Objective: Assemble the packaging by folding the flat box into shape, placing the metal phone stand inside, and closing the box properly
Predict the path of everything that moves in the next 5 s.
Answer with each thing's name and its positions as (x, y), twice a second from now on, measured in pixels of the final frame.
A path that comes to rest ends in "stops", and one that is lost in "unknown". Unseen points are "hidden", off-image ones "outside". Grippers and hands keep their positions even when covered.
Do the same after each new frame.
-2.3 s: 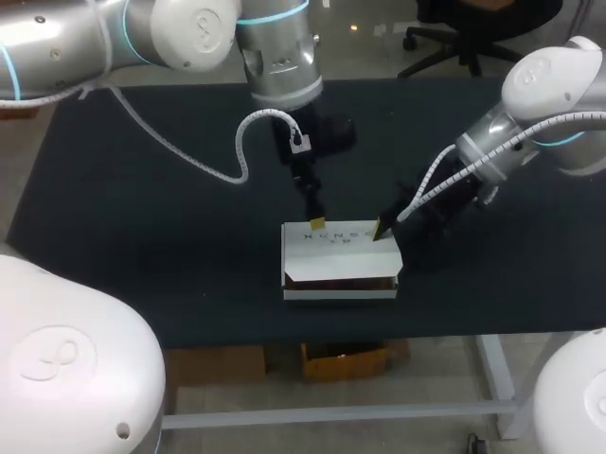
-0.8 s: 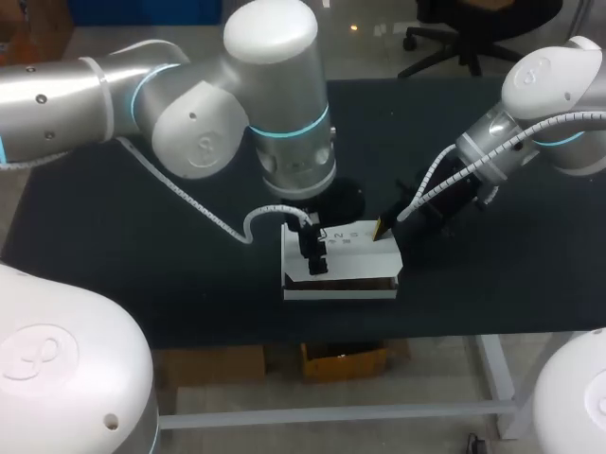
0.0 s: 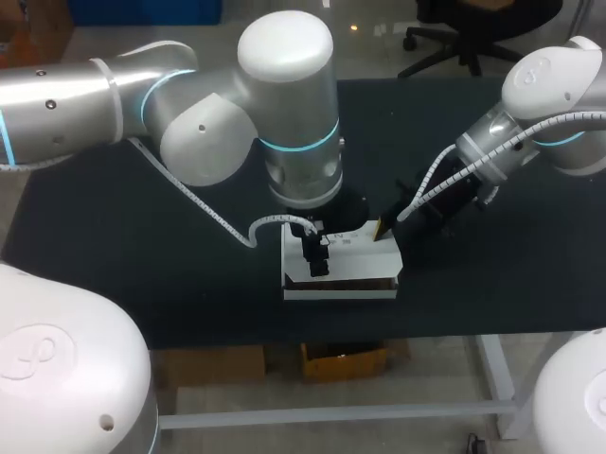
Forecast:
robot's left gripper: (320, 252) (320, 254) (320, 253) (322, 253) (321, 250) (322, 250) (323, 251) (324, 253) (324, 256) (323, 260) (324, 264)

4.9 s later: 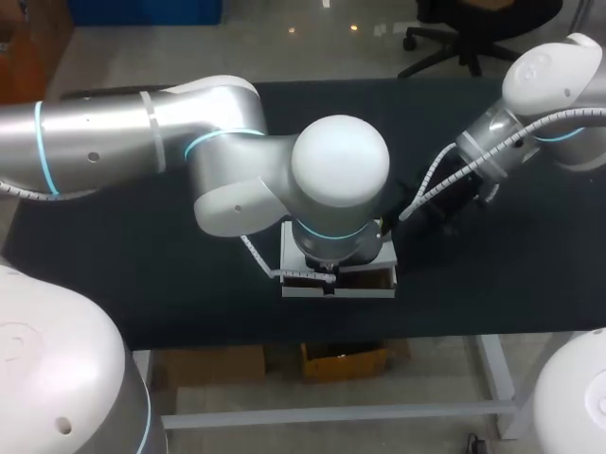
robot's right gripper: (391, 244) (391, 244) (393, 244) (403, 244) (408, 238) (402, 235) (395, 243) (394, 255) (396, 260) stops

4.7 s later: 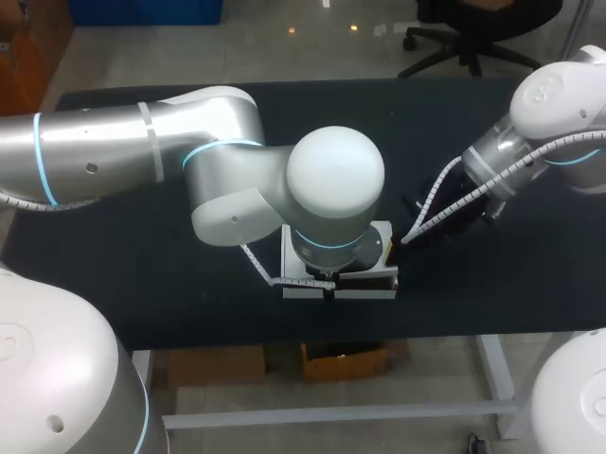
robot's left gripper: (325, 269) (324, 269) (323, 270) (320, 270) (317, 267) (309, 261) (302, 257) (297, 262) (296, 265) stops
robot's right gripper: (394, 260) (393, 262) (393, 262) (393, 262) (392, 261) (392, 260) (392, 260) (391, 261) (392, 263) (393, 266) (392, 273)

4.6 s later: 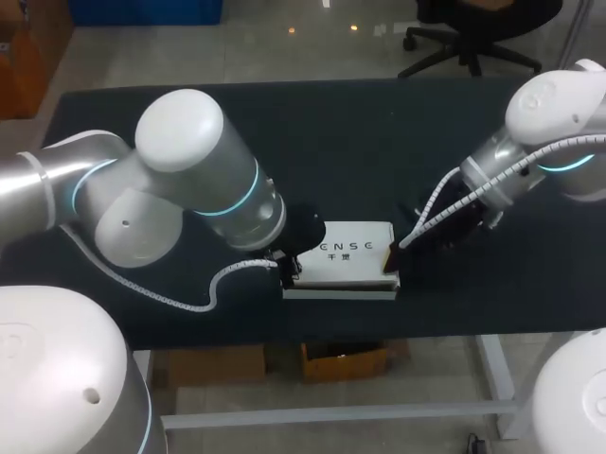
robot's left gripper: (296, 266) (296, 268) (297, 265) (298, 270) (297, 271) (300, 264) (304, 265) (305, 275) (306, 274) (316, 288) (326, 303)
robot's right gripper: (393, 268) (393, 273) (394, 262) (394, 272) (391, 270) (398, 250) (424, 230) (446, 219) (447, 220) (456, 195) (473, 177)

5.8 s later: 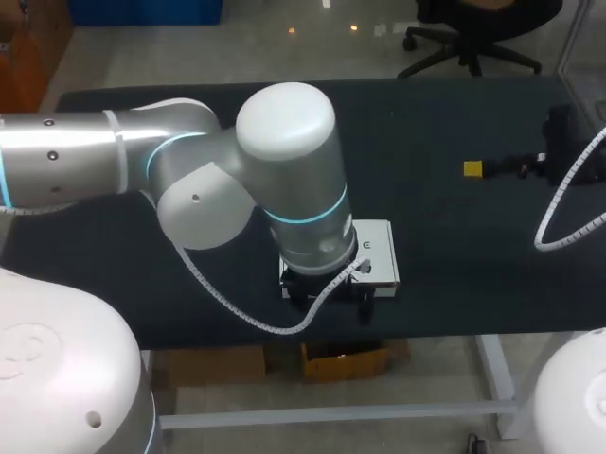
white cardboard box: (339, 259) (339, 259) (339, 259) (339, 259) (338, 257) (333, 244) (325, 228) (323, 222) (321, 216) (318, 204) (316, 188)
robot's left gripper: (334, 309) (334, 316) (342, 318) (343, 309) (340, 293) (334, 278) (323, 257) (318, 246) (318, 246) (319, 238) (316, 218)
robot's right gripper: (483, 167) (483, 160) (487, 154) (486, 142) stops

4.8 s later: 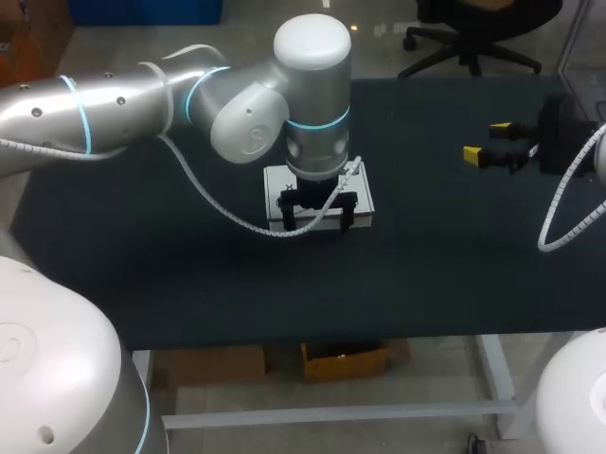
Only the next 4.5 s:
white cardboard box: (317, 197) (314, 174) (306, 151) (300, 131) (298, 122) stops
robot's left gripper: (318, 228) (313, 204) (305, 180) (294, 154) (295, 143) (289, 142) (268, 142) (250, 139) (241, 132) (237, 140)

